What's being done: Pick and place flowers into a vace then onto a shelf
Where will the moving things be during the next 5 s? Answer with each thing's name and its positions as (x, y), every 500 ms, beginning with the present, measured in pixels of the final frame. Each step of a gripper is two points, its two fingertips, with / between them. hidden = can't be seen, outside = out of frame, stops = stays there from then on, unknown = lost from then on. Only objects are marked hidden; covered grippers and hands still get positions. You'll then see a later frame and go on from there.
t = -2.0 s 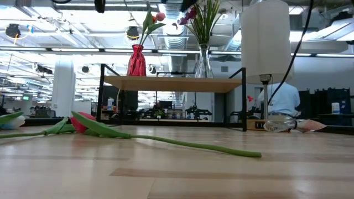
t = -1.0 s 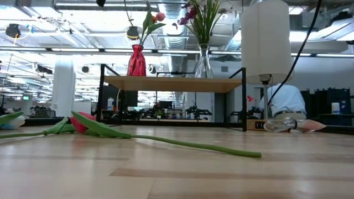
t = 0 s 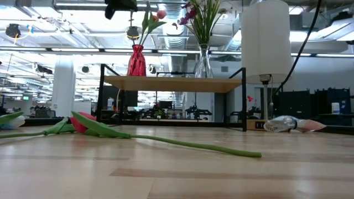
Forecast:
dark pink tulip: (132, 13) (136, 15) (136, 18) (136, 23) (134, 27) (133, 29) (131, 30) (127, 31) stops
robot's left gripper: (137, 10)/(137, 10) (141, 9)/(141, 9) (142, 15)/(142, 15) (140, 22)/(141, 20) (137, 25)/(139, 18) (135, 27)/(138, 19) (129, 28)/(132, 22) (117, 27)/(121, 22) (114, 24)/(117, 19) (124, 27)/(127, 22) (118, 30)/(120, 27)
robot's right gripper: outside outside outside outside outside outside outside outside/(200, 0) outside/(201, 0) outside outside/(212, 0)

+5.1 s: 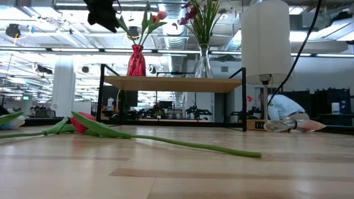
dark pink tulip: (126, 30) (116, 30) (117, 29) (124, 28) (117, 24) hidden hidden (117, 24) stops
red tulip: (138, 136) (138, 136) (138, 136) (138, 136) (138, 136) (138, 136) (139, 136) (142, 135) (114, 68) (86, 1) hidden
robot's left gripper: (116, 32)/(118, 28) (89, 36)/(90, 30) (80, 30)/(81, 25) (82, 19)/(85, 15) outside outside outside outside outside outside outside
robot's right gripper: outside/(213, 0) outside/(183, 1) (150, 13)/(161, 29) (144, 28)/(153, 41) (122, 61)/(132, 72) (115, 111)/(127, 117) (121, 135)/(133, 137) (125, 135)/(128, 135) (129, 55)/(129, 55) outside outside

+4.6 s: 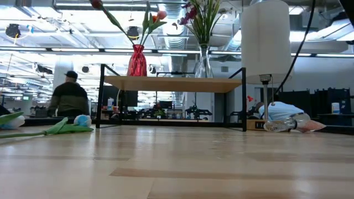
red tulip: hidden hidden hidden hidden hidden hidden hidden (136, 8) (135, 12) (137, 12) (143, 12)
robot's right gripper: outside outside outside outside outside outside outside outside outside outside (224, 41)/(233, 40)

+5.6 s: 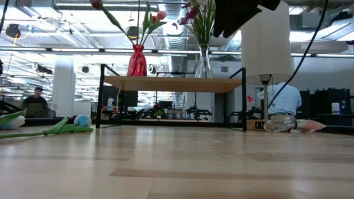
red tulip: (139, 14) (138, 18) (139, 22) (144, 25) (147, 25) stops
robot's left gripper: outside (139, 17)/(139, 17) (138, 28)/(138, 28) (139, 28)/(143, 26) (133, 19)/(141, 13) outside (60, 36)/(60, 23) (50, 64)/(61, 60) (45, 103)/(61, 101) (39, 124)/(58, 121) (38, 137)/(56, 136)
robot's right gripper: (216, 37)/(224, 38) (212, 34)/(220, 36) (209, 33)/(217, 35) (209, 32)/(218, 34) (212, 32)/(220, 34) (204, 28)/(210, 31) outside/(152, 7) (192, 21)/(202, 31) (231, 36)/(238, 46) (232, 31)/(237, 42) (229, 30)/(234, 41)

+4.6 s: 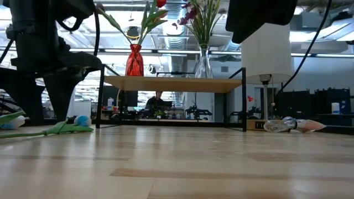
blue tulip: (53, 129) (53, 129) (64, 129) hidden hidden hidden (135, 17) (135, 18) (135, 19) (133, 21) (131, 24)
robot's left gripper: (41, 124)/(60, 121) (39, 136)/(57, 135) (50, 133)/(50, 133) (126, 19)/(126, 19) outside (129, 8)/(129, 8) (135, 7)/(135, 7) (137, 12)/(137, 12) (136, 20)/(136, 20) (136, 24)/(136, 24) (133, 21)/(140, 21)
robot's right gripper: (231, 30)/(236, 41) (229, 30)/(234, 41) (228, 32)/(232, 41) (299, 107)/(295, 107) (292, 110)/(290, 111) (273, 107)/(273, 108) stops

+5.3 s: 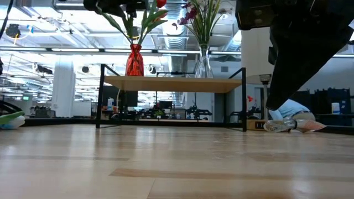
white and pale blue tulip: (8, 121) (8, 121) (8, 121) (8, 121) (8, 121) (8, 121) (10, 121) (14, 120) (56, 72) (106, 11) (118, 23)
robot's left gripper: (126, 17)/(135, 17) (123, 13)/(133, 14) (122, 13)/(129, 7) (35, 43)/(45, 32) outside/(1, 70) outside outside outside (50, 80)/(50, 80) outside (119, 15)/(119, 15)
robot's right gripper: (272, 107)/(272, 108) (280, 106)/(279, 107) (280, 106)/(279, 107) (289, 108)/(287, 109) (266, 93)/(265, 97) (265, 95)/(263, 98) (264, 94)/(262, 97) (267, 93)/(265, 97) (269, 95)/(266, 98) (276, 95)/(273, 98) (278, 96)/(275, 100)

